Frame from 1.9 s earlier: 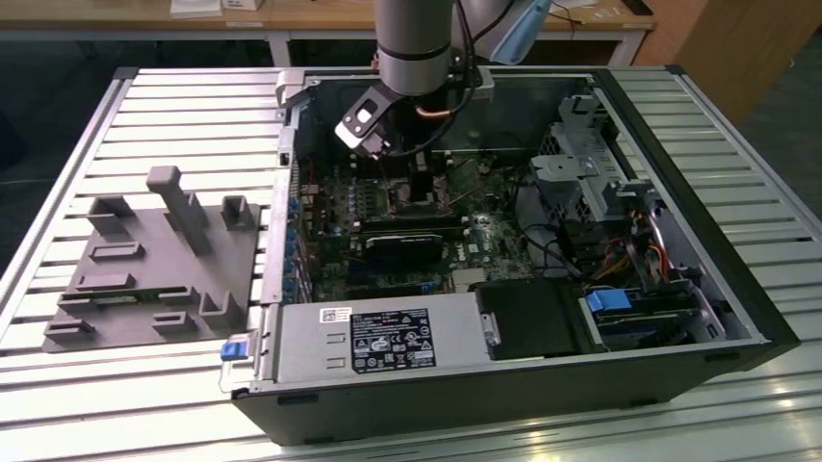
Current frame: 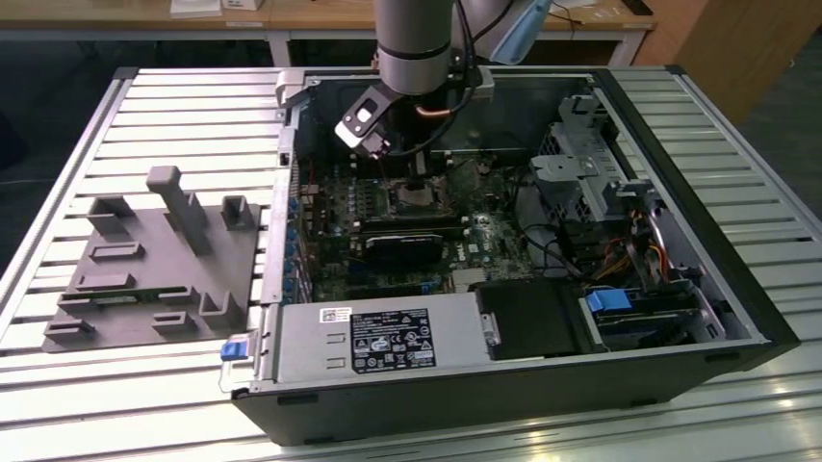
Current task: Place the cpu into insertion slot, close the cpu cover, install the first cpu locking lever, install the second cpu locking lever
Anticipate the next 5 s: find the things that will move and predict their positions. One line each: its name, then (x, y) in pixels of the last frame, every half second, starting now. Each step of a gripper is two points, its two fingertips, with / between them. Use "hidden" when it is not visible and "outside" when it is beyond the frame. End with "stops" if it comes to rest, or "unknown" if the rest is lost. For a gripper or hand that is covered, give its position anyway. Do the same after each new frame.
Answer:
gripper: (416, 193)/(416, 192) (416, 188)/(416, 188) (417, 181)/(417, 181) (418, 175)/(418, 175) (418, 174)/(418, 174) (418, 174)/(418, 174) (418, 174)/(418, 174) (418, 174)/(418, 174) (418, 172)/(418, 172) (419, 170)/(419, 170) (428, 170)/(428, 169)

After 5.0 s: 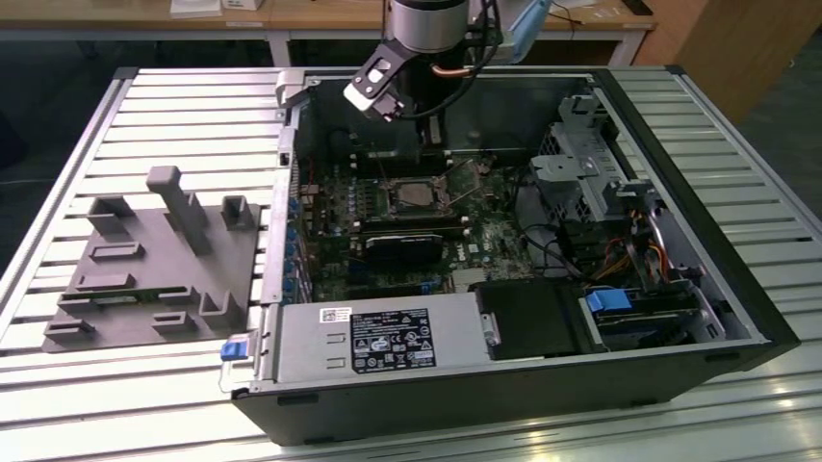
gripper: (428, 170)/(428, 169) (443, 169)/(443, 169) (457, 168)/(457, 168) (473, 167)/(473, 167) (484, 167)/(484, 167) (491, 167)/(491, 167) (491, 171)/(491, 171) (490, 175)/(490, 175) stops

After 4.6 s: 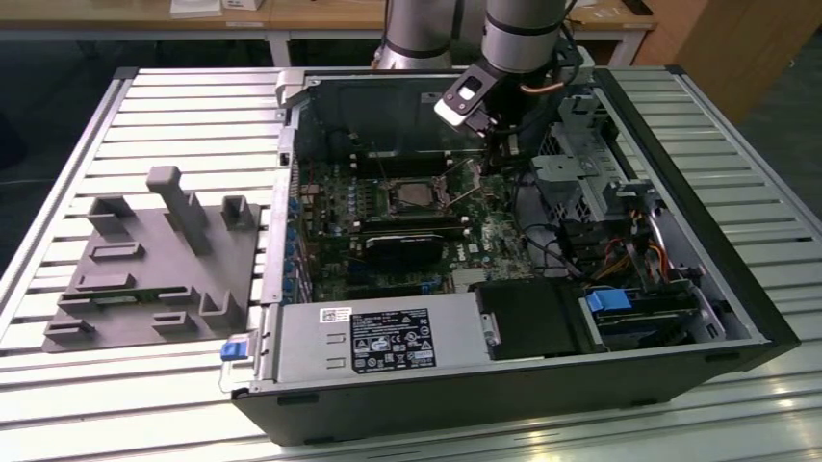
metal CPU socket cover: (461, 182) (459, 181) (457, 180) (456, 179) (454, 179) (451, 177) (446, 176) (441, 176) (437, 176) (430, 178) (419, 190)
gripper: (489, 178)/(489, 178) (487, 178)/(487, 178) (481, 178)/(481, 178) (473, 179)/(473, 179) (471, 179)/(471, 179) (468, 179)/(468, 179) (461, 179)/(461, 179) (455, 180)/(454, 180) (451, 180)/(451, 180) stops

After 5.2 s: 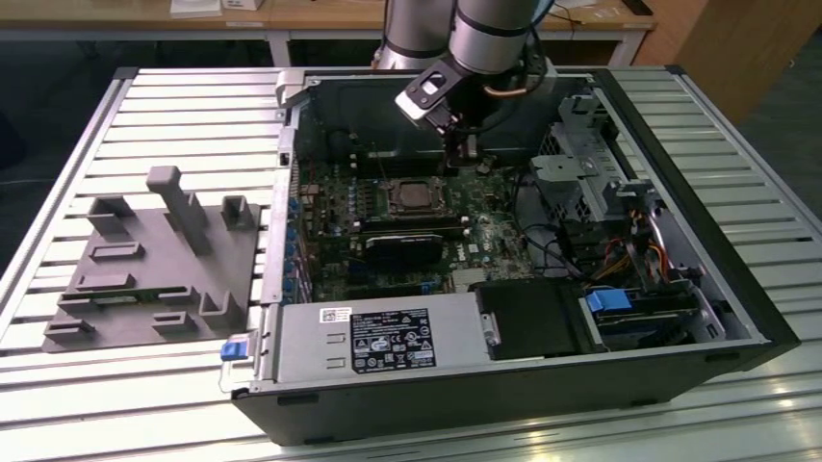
gripper: (447, 180)/(447, 180) (446, 181)/(446, 181) (439, 182)/(439, 182) (435, 184)/(435, 184) (429, 186)/(429, 186) (422, 187)/(422, 187) stops

